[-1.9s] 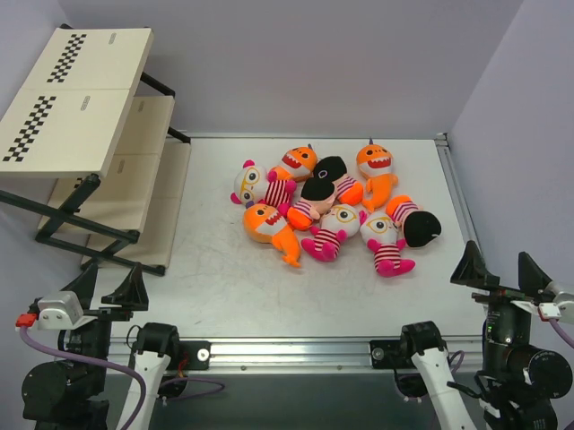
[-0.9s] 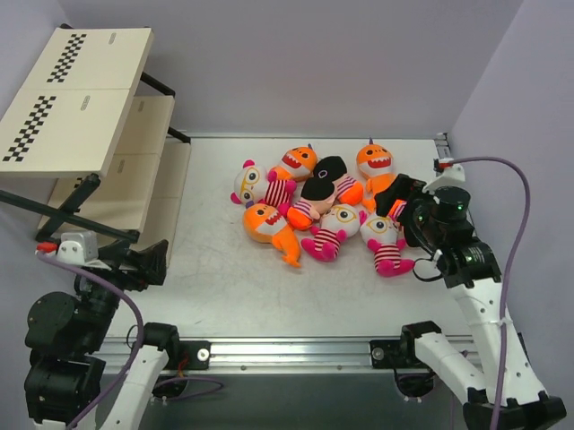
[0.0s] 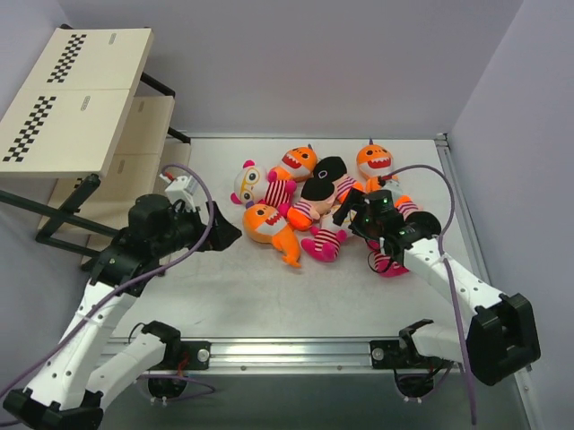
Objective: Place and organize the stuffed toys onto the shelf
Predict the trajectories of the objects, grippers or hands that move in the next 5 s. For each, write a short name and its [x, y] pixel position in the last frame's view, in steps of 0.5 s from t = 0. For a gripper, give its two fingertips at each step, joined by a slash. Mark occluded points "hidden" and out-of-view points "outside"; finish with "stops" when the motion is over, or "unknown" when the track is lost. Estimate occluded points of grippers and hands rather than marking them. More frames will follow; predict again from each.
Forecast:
white and pink striped plush with glasses: [332, 233] [332, 233] [334, 228] [320, 212] [310, 210] [305, 210] [302, 209] [301, 209] [299, 209] [298, 212] [289, 215]
robot's left gripper: [216, 231]/[241, 232] [239, 226]/[267, 229] [257, 226]/[283, 239] [283, 228]/[302, 258] [289, 224]/[304, 257] [292, 229]/[304, 262] [297, 233]/[306, 259] [296, 236]/[303, 258] [297, 243]/[299, 248] [296, 245]/[296, 245] [287, 239]/[287, 239]
robot's right gripper: [335, 215]/[360, 227] [332, 221]/[352, 232] [339, 219]/[341, 220] [324, 199]/[327, 199] [314, 204]/[317, 204] [309, 204]/[312, 203] [306, 204]/[308, 204] [304, 205]/[307, 204] [303, 205]/[305, 205] [297, 199]/[319, 195] [317, 173]/[346, 171]

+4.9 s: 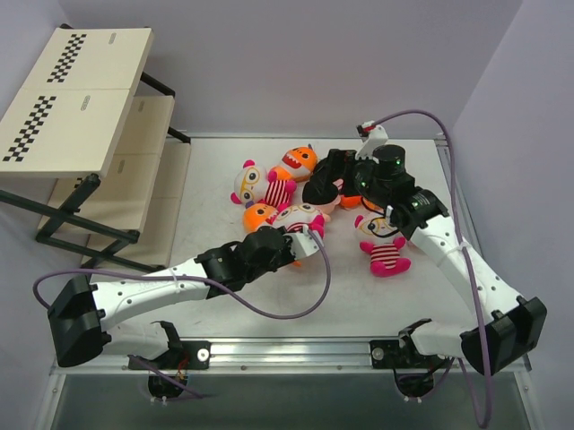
white and pink striped plush with glasses: [298, 223] [252, 184] [211, 149] [197, 144] [185, 147] [172, 147] [165, 145] [163, 145] stops
robot's left gripper: [289, 242]/[289, 242] [277, 202]/[277, 203] [227, 166]/[227, 166] [216, 154]/[216, 154] [203, 158]/[204, 158] [188, 155]/[188, 156] [181, 153]/[182, 153] [176, 152]/[176, 152] [173, 153]/[178, 155] stops
robot's right gripper: [311, 178]/[339, 176] [334, 163]/[365, 162] [341, 170]/[374, 168] [344, 177]/[376, 174] [347, 183]/[379, 178] stops

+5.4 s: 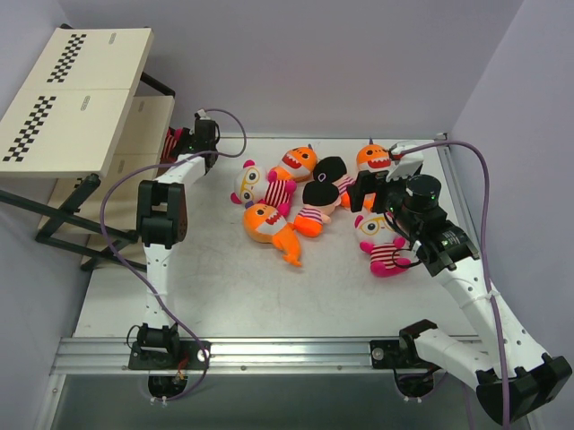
robot's left gripper: [170, 153]/[176, 155] [168, 151]/[179, 155] [165, 150]/[182, 156] [166, 151]/[187, 158] [169, 150]/[191, 158] [173, 140]/[197, 150] [203, 141]/[230, 151] [234, 168]/[264, 178] [226, 195]/[256, 204] [219, 207]/[248, 221] [219, 208]/[248, 222]
robot's right gripper: [348, 187]/[381, 180] [348, 188]/[380, 182] [349, 189]/[382, 183] [351, 189]/[383, 183] [353, 190]/[386, 184] [355, 192]/[388, 185] [356, 195]/[389, 189] [354, 200]/[386, 197] [372, 221]/[400, 234] [390, 241]/[411, 265] [384, 252]/[397, 276]

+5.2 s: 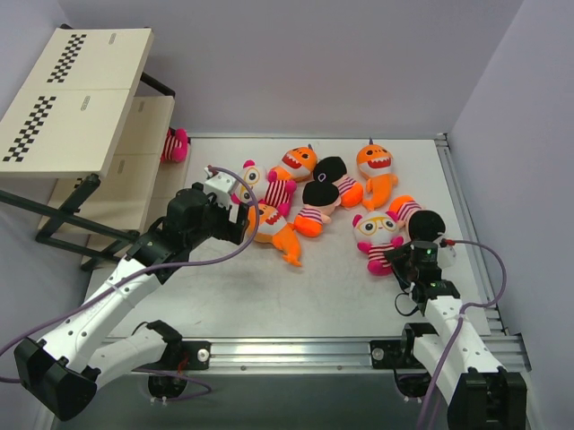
white and pink striped plush with glasses: [379, 242] [379, 241] [357, 217] [325, 212] [308, 207] [303, 206] [300, 207] [297, 216] [295, 220] [267, 211] [211, 182]
robot's left gripper: [220, 209]/[249, 223] [230, 212]/[257, 228] [279, 236]/[300, 263] [304, 231]/[326, 259] [314, 229]/[333, 259] [314, 221]/[334, 250] [317, 228]/[330, 248] [323, 237]/[323, 238] [315, 239]/[315, 239] [285, 228]/[286, 229] [232, 192]/[232, 192]
robot's right gripper: [386, 254]/[392, 267] [392, 255]/[393, 257] [374, 230]/[376, 231] [340, 222]/[342, 223] [329, 215]/[331, 216] [326, 215]/[327, 216] [324, 216]/[325, 217] [320, 218]/[321, 218] [312, 209]/[332, 216] [326, 194]/[352, 200] [346, 199]/[374, 205]

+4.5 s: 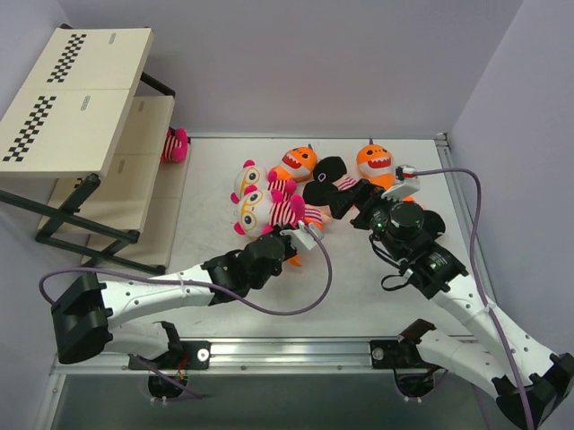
white and pink striped plush with glasses: [267, 211] [211, 182] [193, 186] [172, 187] [160, 185] [155, 185] stops
robot's left gripper: [285, 228]/[286, 229] [232, 192]/[232, 192] [214, 196]/[214, 196] [190, 196]/[191, 196] [176, 189]/[177, 190] [169, 191]/[169, 191] [168, 193]/[169, 195] [162, 192]/[165, 195] [161, 192]/[164, 195] [158, 187]/[167, 198] [159, 178]/[175, 195]
robot's right gripper: [326, 194]/[352, 200] [346, 199]/[374, 205] [349, 206]/[378, 210] [343, 208]/[373, 212] [338, 205]/[368, 206] [336, 201]/[365, 200] [330, 205]/[360, 201] stops

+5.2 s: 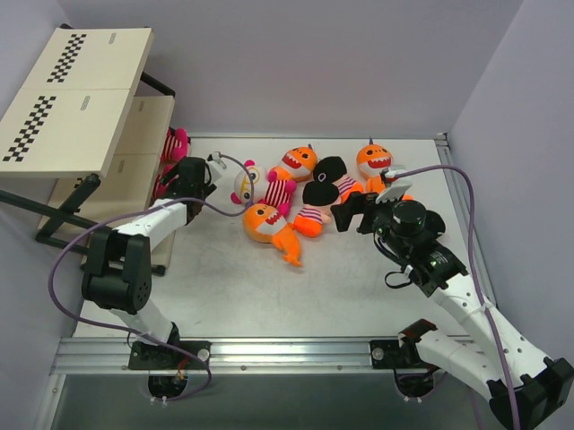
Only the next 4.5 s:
robot's left gripper: [167, 179]/[185, 196] [170, 177]/[192, 184] [162, 183]/[181, 188] [156, 185]/[174, 190] [162, 188]/[172, 192] [168, 188]/[168, 188] [172, 189]/[172, 189] [171, 190]/[171, 190] [168, 189]/[171, 191] [161, 186]/[176, 194]

